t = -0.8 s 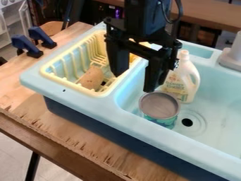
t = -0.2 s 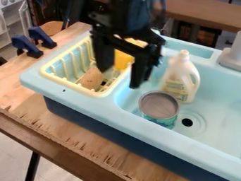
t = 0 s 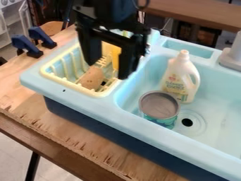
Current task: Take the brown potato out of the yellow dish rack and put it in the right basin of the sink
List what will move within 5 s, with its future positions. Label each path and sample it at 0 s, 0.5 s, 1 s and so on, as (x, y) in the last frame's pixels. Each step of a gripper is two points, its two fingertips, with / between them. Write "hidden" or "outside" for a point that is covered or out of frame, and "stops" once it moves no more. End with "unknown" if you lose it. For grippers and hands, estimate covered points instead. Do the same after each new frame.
brown potato: (92, 79) (92, 79) (92, 79) (92, 79) (92, 79) (92, 79) (92, 79) (87, 55) (107, 41) (176, 71) (195, 91)
black robot gripper: (92, 64)/(123, 79) (72, 58)/(101, 69) (79, 58)/(106, 68) (82, 66)/(109, 75) (78, 74)/(104, 84) (80, 78)/(105, 86) (83, 80)/(100, 87) (78, 53)/(96, 61) (98, 35)/(116, 45) (165, 64)/(187, 77) (185, 85)/(204, 99)

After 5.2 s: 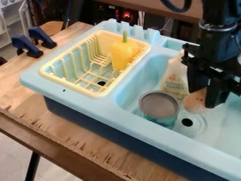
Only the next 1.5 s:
brown potato: (202, 99) (210, 113) (211, 126) (210, 126)
black robot gripper: (194, 93)/(210, 108) (202, 106)/(216, 120) (204, 119)/(215, 133) (202, 118)/(216, 137)

